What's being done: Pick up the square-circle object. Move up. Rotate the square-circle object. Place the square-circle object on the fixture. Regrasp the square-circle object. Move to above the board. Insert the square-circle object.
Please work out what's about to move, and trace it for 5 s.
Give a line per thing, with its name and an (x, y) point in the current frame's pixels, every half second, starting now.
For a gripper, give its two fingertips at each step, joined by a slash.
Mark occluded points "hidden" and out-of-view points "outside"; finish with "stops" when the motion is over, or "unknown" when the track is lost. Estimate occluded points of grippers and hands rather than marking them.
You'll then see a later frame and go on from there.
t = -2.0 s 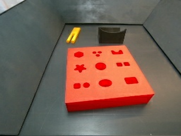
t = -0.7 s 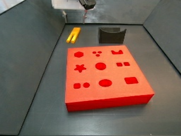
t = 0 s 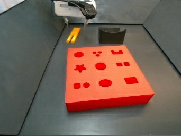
yellow two-pronged square-circle peg: (74, 35) (74, 35) (74, 35) (73, 35) (72, 34) (72, 29) (77, 23) (76, 20) (74, 20) (73, 19) (72, 18)
gripper: (85, 29)/(70, 29) (84, 32)/(70, 31) (80, 33)/(72, 32) (79, 33)/(73, 32) (79, 33)/(72, 33) (78, 27)/(72, 27) (84, 21)/(77, 21) (85, 18)/(78, 18) (84, 19)/(78, 18) (83, 20)/(79, 18) (82, 20)/(80, 18)

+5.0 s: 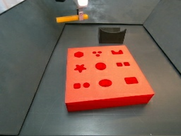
yellow two-pronged square-circle peg: (72, 18) (72, 18) (74, 17) (76, 16) (78, 16) (80, 16) (80, 18) (80, 24) (80, 29) (81, 31) (81, 31)
gripper: (82, 20)/(80, 18) (80, 20)/(81, 18) (79, 20)/(83, 18) (78, 20)/(84, 18) (78, 19)/(84, 18) (77, 19)/(85, 18) (77, 21)/(84, 21) (77, 28)/(84, 28) (78, 32)/(84, 32) (74, 32)/(89, 31) (73, 24)/(89, 22)

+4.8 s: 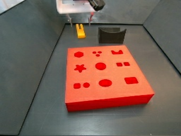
gripper: (74, 27)/(89, 26) (73, 19)/(89, 18) (73, 20)/(88, 17) (74, 21)/(87, 17) (76, 21)/(85, 16) (79, 21)/(83, 16) (82, 21)/(80, 16) (85, 21)/(78, 17) (87, 20)/(76, 18) (88, 19)/(74, 18) (89, 18)/(73, 19)

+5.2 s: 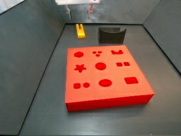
yellow two-pronged square-circle peg: (81, 31) (81, 31) (81, 31) (81, 31) (81, 29) (81, 22) (80, 14) (80, 6) (80, 2) (86, 2) (94, 4)
gripper: (89, 19)/(73, 20) (88, 25)/(73, 26) (88, 31)/(73, 31) (88, 34)/(74, 34) (85, 33)/(78, 33) (85, 25)/(78, 25) (85, 17)/(78, 18) (85, 9)/(77, 10) outside/(77, 1) (91, 3)/(83, 3) (100, 5)/(91, 6)

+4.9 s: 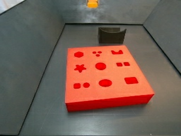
yellow two-pronged square-circle peg: (92, 3) (100, 5) (108, 4) (113, 5) (113, 7) (113, 11) (112, 22) (111, 30) (110, 32) stops
gripper: (98, 5)/(89, 5) (105, 7)/(96, 7) (113, 6)/(104, 7) (120, 6)/(111, 7) (121, 6)/(112, 6) (121, 6)/(112, 6) (119, 20)/(110, 19) (121, 29)/(106, 29) (126, 18)/(106, 18) (128, 4)/(107, 4) (117, 5)/(95, 5)

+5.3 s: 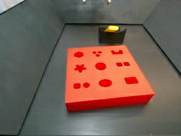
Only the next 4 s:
gripper: (109, 4)/(87, 4) (99, 19)/(78, 17) (96, 30)/(80, 26) (95, 32)/(83, 24) (93, 33)/(86, 22) (91, 34)/(89, 20) (95, 33)/(95, 19) (103, 34)/(102, 19) (109, 34)/(108, 19)

